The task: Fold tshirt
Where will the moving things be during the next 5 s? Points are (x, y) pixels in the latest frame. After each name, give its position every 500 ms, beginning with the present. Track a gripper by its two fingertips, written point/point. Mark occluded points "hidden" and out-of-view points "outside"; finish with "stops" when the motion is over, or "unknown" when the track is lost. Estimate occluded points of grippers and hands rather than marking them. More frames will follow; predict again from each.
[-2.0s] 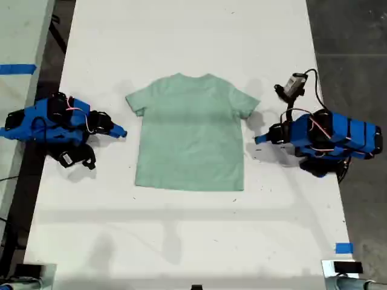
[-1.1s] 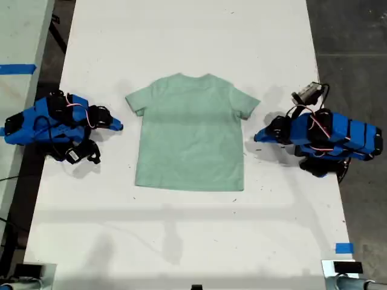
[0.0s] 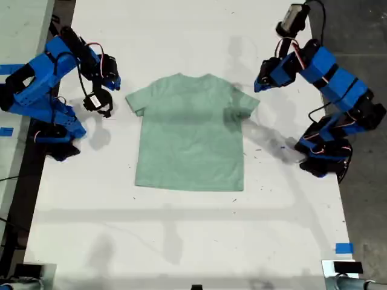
left gripper: (119, 88)/(117, 89) (120, 86)/(117, 88) (121, 86)/(119, 88) (121, 87)/(119, 88) (121, 87)/(119, 88) (122, 88)/(120, 89) (123, 90)/(119, 89) (124, 91)/(117, 89) (134, 86)/(120, 85) (154, 91)/(131, 89) (153, 97)/(140, 96)
right gripper: (255, 89)/(257, 91) (249, 80)/(265, 82) (242, 100)/(262, 101) (241, 102)/(256, 102) (245, 94)/(250, 95) (221, 99)/(224, 100) (201, 107)/(210, 108) (197, 100)/(222, 101) (224, 108)/(246, 109) (229, 113)/(250, 114) (229, 115)/(249, 116)

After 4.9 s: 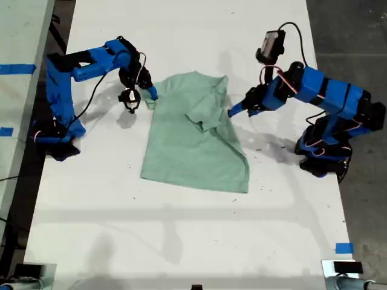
mint green t-shirt: (193, 134) (183, 127) (186, 128) (186, 128) (187, 129) (187, 129) (187, 129) (187, 129) (190, 129) (195, 131) (191, 130)
left gripper: (155, 98)/(140, 97) (144, 92)/(141, 94) (167, 82)/(164, 83) (165, 97)/(157, 97) (164, 113)/(149, 110) (163, 129)/(141, 123) (158, 141)/(137, 134) (156, 142)/(134, 135) stops
right gripper: (229, 115)/(249, 116) (230, 115)/(250, 117) (232, 114)/(251, 116) (232, 122)/(252, 122) (232, 130)/(253, 129) (233, 138)/(253, 135) (229, 151)/(249, 146) (231, 154)/(247, 151) (234, 156)/(239, 156) (232, 154)/(235, 155) (211, 155)/(214, 156)

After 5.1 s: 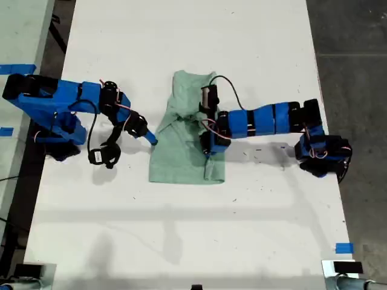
left gripper: (155, 144)/(135, 137) (155, 144)/(135, 137) (158, 149)/(137, 141) (163, 158)/(146, 152) (155, 152)/(152, 153) (158, 146)/(155, 146) (170, 145)/(167, 146) (182, 150)/(175, 149) (167, 147)/(147, 142) (152, 149)/(126, 142) (152, 151)/(127, 145)
right gripper: (206, 155)/(209, 156) (192, 158)/(210, 155) (200, 147)/(223, 144) (200, 147)/(224, 144) (204, 150)/(226, 147) (205, 151)/(228, 147) (208, 151)/(231, 147) (215, 150)/(237, 147) (218, 154)/(241, 151) (218, 161)/(242, 159) (207, 167)/(230, 164)

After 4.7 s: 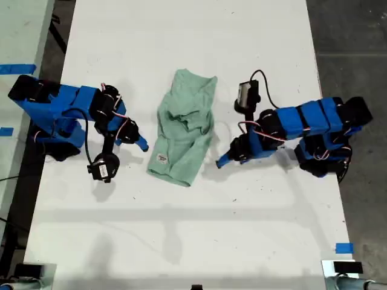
mint green t-shirt: (184, 127) (184, 127) (184, 127) (184, 127) (184, 127) (184, 134) (186, 140) (193, 115) (194, 109) stops
left gripper: (146, 150)/(120, 144) (156, 152)/(131, 145) (163, 155)/(143, 150) (165, 158)/(154, 156) (162, 158)/(159, 158) (165, 160)/(162, 161) (168, 151)/(165, 153) (173, 97)/(167, 98) (179, 90)/(161, 87) (173, 81)/(149, 77) (155, 114)/(135, 108)
right gripper: (218, 166)/(241, 163) (200, 168)/(222, 165) (187, 169)/(207, 167) (182, 169)/(197, 168) (192, 168)/(195, 168) (198, 173)/(201, 173) (206, 164)/(209, 165) (215, 104)/(219, 104) (215, 98)/(225, 100) (215, 97)/(238, 100) (240, 123)/(257, 126)

